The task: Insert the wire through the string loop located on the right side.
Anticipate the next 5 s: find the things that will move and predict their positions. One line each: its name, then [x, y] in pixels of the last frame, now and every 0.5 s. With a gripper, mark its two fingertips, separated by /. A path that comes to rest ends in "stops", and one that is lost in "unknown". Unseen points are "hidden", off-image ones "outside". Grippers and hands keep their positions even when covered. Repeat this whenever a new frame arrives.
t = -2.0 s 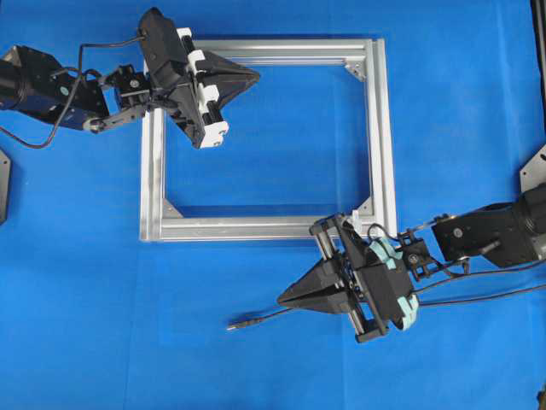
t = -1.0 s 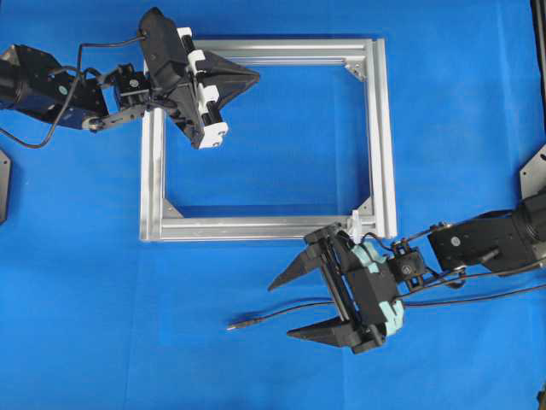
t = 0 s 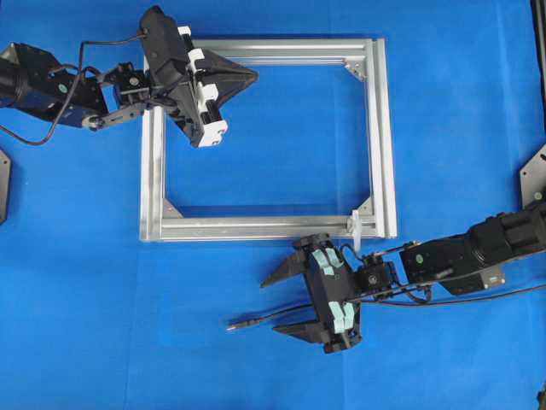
black wire with plug: [386, 302] [384, 300] [383, 301] [385, 300] [385, 300] [386, 299] [393, 295] [418, 280] [450, 261] [460, 243] [457, 223]
robot's right gripper: [266, 330]/[257, 289] [262, 310]/[261, 309] [263, 312]/[262, 310] [268, 313]/[267, 311] [268, 312]/[268, 311] [269, 313]/[268, 311] [270, 312]/[269, 311] [335, 296]/[335, 295] [411, 268]/[410, 267] [420, 258]/[420, 257] [409, 224]/[409, 223]

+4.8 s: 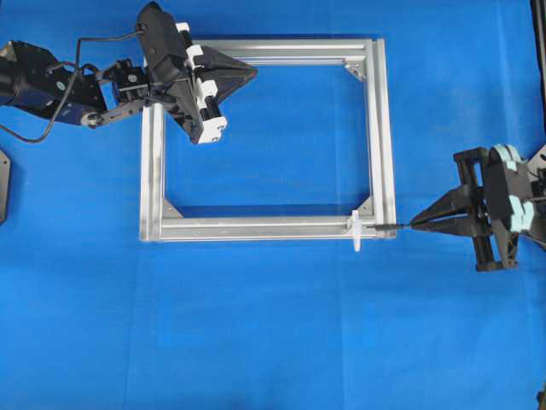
black wire with plug: [457, 223] [456, 223] [456, 223] [456, 223] [452, 224] [435, 230] [429, 231] stops
robot's left gripper: [251, 72]/[252, 76] [251, 72]/[252, 76] [251, 72]/[252, 76] [251, 72]/[252, 76] [251, 72]/[252, 76] [252, 72]/[254, 75] [255, 80]/[256, 84] [260, 196]/[260, 200] [252, 244]/[252, 248] [319, 235]/[319, 239] [327, 225]/[328, 235]
robot's right gripper: [410, 226]/[410, 225] [409, 224]/[409, 223] [409, 224]/[408, 223] [408, 224]/[408, 222] [406, 224]/[406, 223] [358, 229]/[357, 227] [350, 227]/[350, 225] stops

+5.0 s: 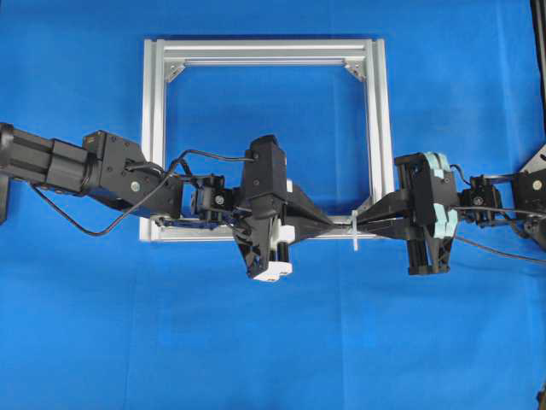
black wire with plug: [429, 231] [429, 231] [429, 231] [429, 231] [429, 231] [428, 231] [428, 230] [427, 230] [420, 230] [414, 230] [375, 237]
robot's left gripper: [327, 223]/[328, 236] [326, 194]/[331, 248] [318, 202]/[323, 254] [320, 206]/[325, 257] [320, 206]/[325, 258] [320, 206]/[324, 257] [323, 221]/[324, 230] [323, 222]/[324, 230] [323, 220]/[323, 229] [319, 220]/[320, 228] [217, 213]/[217, 222]
robot's right gripper: [349, 226]/[349, 225] [349, 226]/[349, 225] [349, 227]/[349, 225] [349, 226]/[349, 225] [348, 227]/[348, 226] [347, 227]/[347, 225] [347, 226]/[347, 224] [347, 227]/[347, 226] [349, 254]/[347, 210] [354, 257]/[351, 204] [354, 256]/[351, 204]

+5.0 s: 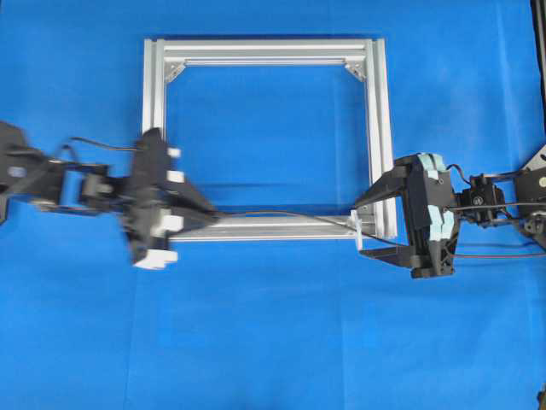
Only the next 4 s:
black wire with plug: [372, 237] [343, 240] [335, 237] [338, 232] [350, 232] stops
robot's left gripper: [211, 213]/[211, 222] [142, 204]/[142, 212] [130, 206]/[129, 214] [129, 196]/[127, 226] [129, 187]/[126, 235] [134, 183]/[128, 234] [131, 178]/[124, 229] stops
robot's right gripper: [354, 256]/[351, 205] [354, 256]/[351, 205] [355, 256]/[351, 205] [355, 256]/[351, 205] [355, 256]/[352, 205] [364, 256]/[359, 201] [370, 254]/[363, 198] stops

